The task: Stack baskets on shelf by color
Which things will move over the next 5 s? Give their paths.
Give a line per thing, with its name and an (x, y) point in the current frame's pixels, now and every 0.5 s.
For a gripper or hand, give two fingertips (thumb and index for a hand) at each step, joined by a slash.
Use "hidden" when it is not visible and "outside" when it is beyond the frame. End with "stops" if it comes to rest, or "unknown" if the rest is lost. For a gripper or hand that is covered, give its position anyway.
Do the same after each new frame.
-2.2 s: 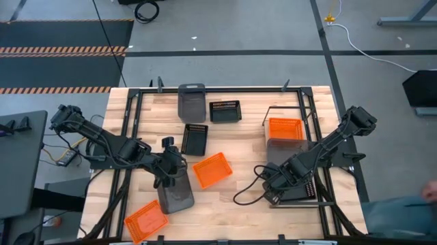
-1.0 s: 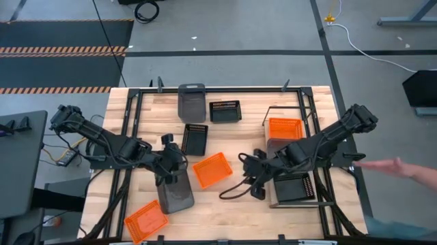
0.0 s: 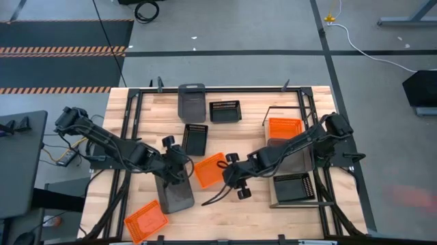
orange plastic basket: (212, 170) (212, 170) (212, 170) (212, 170) (212, 169) (222, 148) (252, 122) (271, 112) (279, 115) (284, 120) (286, 124)
hand of person in jeans on the right: (399, 200)/(386, 191) outside outside (413, 238)/(405, 234) (422, 230)/(416, 225) outside outside outside outside outside outside
robot's right gripper: (228, 184)/(226, 178) (224, 181)/(221, 173) (223, 182)/(221, 174) (222, 181)/(219, 173) (222, 178)/(221, 175) (231, 159)/(231, 158) (260, 131)/(260, 131) (280, 124)/(280, 123) (288, 127)/(288, 127) (291, 131)/(291, 131) (292, 137)/(292, 136)

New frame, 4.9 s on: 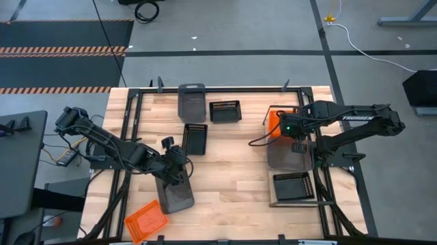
hand of person in black trousers: outside outside outside outside outside outside (406, 27)/(409, 32) outside (427, 1)/(431, 4) (418, 11)/(423, 15) (403, 15)/(408, 19)
robot's left gripper: (187, 156)/(189, 161) (187, 156)/(189, 161) (188, 156)/(189, 161) (188, 156)/(189, 161) (188, 155)/(189, 161) (188, 154)/(189, 159) (188, 155)/(190, 160) (190, 155)/(192, 160) (196, 157)/(197, 162) (196, 152)/(197, 157) (195, 147)/(196, 152)
robot's right gripper: (292, 135)/(292, 135) (291, 137)/(291, 137) (290, 136)/(290, 132) (283, 135)/(284, 129) (251, 143)/(250, 137) (229, 137)/(229, 132) (219, 143)/(219, 137) (215, 145)/(215, 139) (221, 146)/(221, 141) (223, 148)/(223, 143) (224, 149)/(224, 144)

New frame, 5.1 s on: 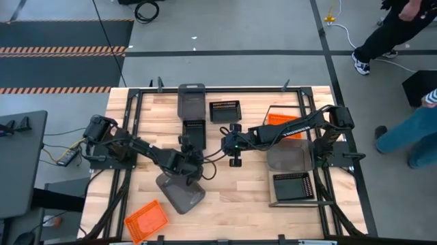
black plastic basket: (194, 135) (194, 135) (197, 142) (208, 150) (216, 164) (217, 169) (218, 170) (218, 171) (220, 170) (224, 169) (228, 168)
hand of person in jeans on the right: (423, 100)/(425, 106) (420, 89)/(423, 96) (419, 89)/(423, 96) (417, 87)/(420, 93) stops
hand of person in black trousers: (399, 16)/(405, 20) (399, 16)/(404, 20) (397, 18)/(403, 22) (408, 21)/(413, 25) (423, 10)/(428, 14) (422, 2)/(426, 6) (417, 2)/(423, 5) (413, 3)/(419, 7) stops
robot's left gripper: (195, 146)/(196, 151) (197, 148)/(197, 152) (199, 157)/(199, 158) (203, 166)/(203, 166) (210, 180)/(210, 180) (209, 185)/(208, 185) (209, 186)/(209, 186) (210, 186)/(209, 186) (210, 183)/(210, 184) (213, 170)/(212, 174) (198, 119)/(200, 127)
robot's right gripper: (224, 149)/(224, 144) (224, 149)/(224, 144) (225, 150)/(225, 144) (228, 164)/(226, 158) (231, 181)/(228, 175) (227, 184)/(223, 177) (227, 183)/(224, 177) (226, 185)/(223, 179) (226, 183)/(226, 183) (228, 180)/(228, 180) (230, 182)/(230, 182)

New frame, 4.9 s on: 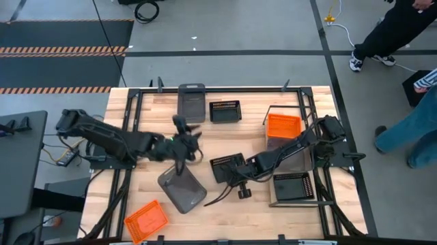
black plastic basket: (228, 168) (229, 171) (238, 173) (263, 177) (284, 180) (292, 183) (294, 183) (294, 181) (296, 177) (292, 183) (290, 186)
hand of person in black trousers: (413, 5)/(419, 10) (413, 6)/(419, 10) (413, 6)/(419, 10) (409, 3)/(414, 7) (392, 25)/(398, 31) (424, 83)/(427, 91) outside outside outside outside outside
robot's left gripper: (200, 125)/(202, 132) (188, 101)/(193, 108) (196, 122)/(199, 129) (196, 128)/(198, 135) (197, 132)/(199, 139) (197, 135)/(199, 142) stops
robot's right gripper: (231, 180)/(231, 180) (229, 185)/(229, 185) (233, 185)/(233, 185) (269, 192)/(268, 192) (288, 193)/(288, 193) (293, 197)/(293, 196) (295, 199)/(295, 198) (296, 194)/(296, 194) (296, 190)/(296, 190) (295, 194)/(295, 189) (294, 194)/(295, 187)

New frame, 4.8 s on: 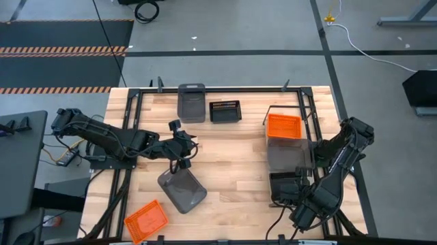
robot's left gripper: (196, 137)/(198, 143) (196, 137)/(198, 143) (196, 137)/(198, 143) (196, 137)/(198, 143) (199, 136)/(201, 142) (205, 144)/(206, 149) (196, 138)/(197, 140) (192, 131)/(192, 133) (190, 123)/(191, 127) (189, 121)/(190, 126) (188, 118)/(189, 124)
robot's right gripper: (295, 194)/(295, 188) (290, 191)/(291, 185) (269, 185)/(269, 178) (240, 156)/(242, 150) (229, 141)/(232, 136) (225, 139)/(227, 134) (218, 135)/(220, 129) (216, 132)/(218, 127) (212, 130)/(213, 125) (213, 124)/(214, 119) (226, 123)/(226, 118)

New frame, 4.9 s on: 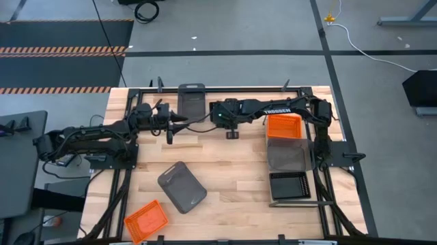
gray translucent bin: (192, 103) (192, 103) (192, 103) (192, 103) (192, 103) (192, 103) (192, 103) (187, 107) (191, 119) (203, 134) (209, 147)
hand of person in jeans on the right: outside outside outside outside outside (433, 184)/(417, 180) (386, 155)/(380, 151) (388, 142)/(383, 138) (383, 161)/(377, 157) (391, 164)/(383, 161) outside
hand of person in jeans on the left: outside outside outside outside outside (415, 203)/(396, 197) outside outside (434, 216)/(428, 224) outside outside
robot's left gripper: (188, 119)/(189, 125) (187, 117)/(189, 122) (187, 116)/(189, 122) (186, 115)/(188, 120) (182, 113)/(185, 118) (188, 112)/(191, 118) (188, 116)/(191, 124) (186, 124)/(187, 129) (188, 135)/(188, 135) (191, 156)/(191, 156) (193, 163)/(193, 163)
robot's right gripper: (226, 123)/(226, 118) (225, 123)/(225, 118) (222, 126)/(222, 120) (205, 122)/(205, 115) (219, 132)/(218, 126) (231, 158)/(231, 152) (241, 168)/(241, 161) (241, 167)/(240, 160) (244, 166)/(243, 159) (247, 170)/(246, 163) (228, 176)/(225, 169)

